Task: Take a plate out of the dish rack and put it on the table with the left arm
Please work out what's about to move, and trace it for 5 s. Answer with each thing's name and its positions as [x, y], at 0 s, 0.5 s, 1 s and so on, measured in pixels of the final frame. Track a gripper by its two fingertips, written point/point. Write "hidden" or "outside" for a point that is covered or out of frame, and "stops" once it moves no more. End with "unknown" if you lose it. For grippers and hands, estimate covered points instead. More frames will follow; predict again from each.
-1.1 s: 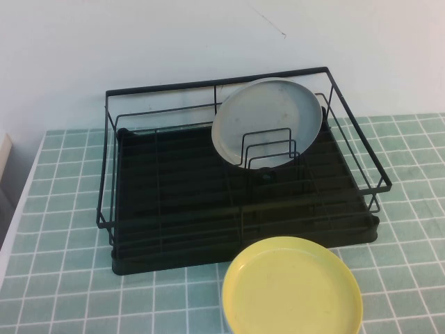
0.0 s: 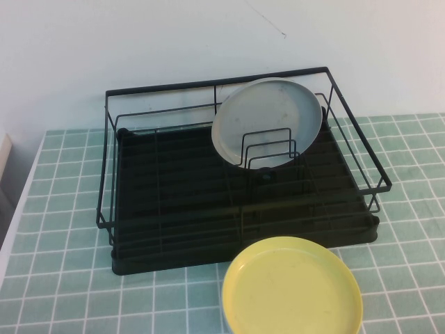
grey plate: [267, 124] [267, 124] [267, 124] [267, 124] [267, 124] [267, 124] [267, 124] [267, 124] [276, 101] [285, 78] [294, 56]
robot's left gripper: outside outside outside outside outside [89, 127]/[89, 127] [145, 57]/[145, 57] [211, 70]/[234, 92] [217, 88]/[242, 102] [222, 119]/[232, 121] [235, 59]/[237, 61]

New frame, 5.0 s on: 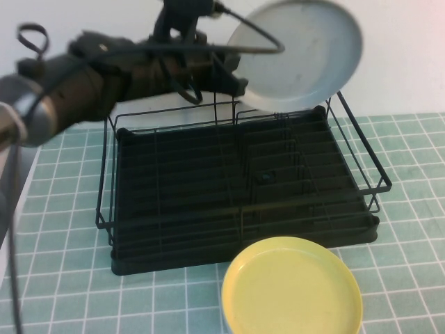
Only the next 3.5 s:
grey plate: [294, 56] [307, 159] [292, 259] [291, 287] [291, 294] stops
robot's left gripper: [235, 59]/[237, 61] [229, 168]/[232, 169] [227, 275]/[230, 275] [200, 259]/[216, 265] [115, 162]/[115, 162] [57, 164]/[57, 164] [51, 172]/[51, 172] outside

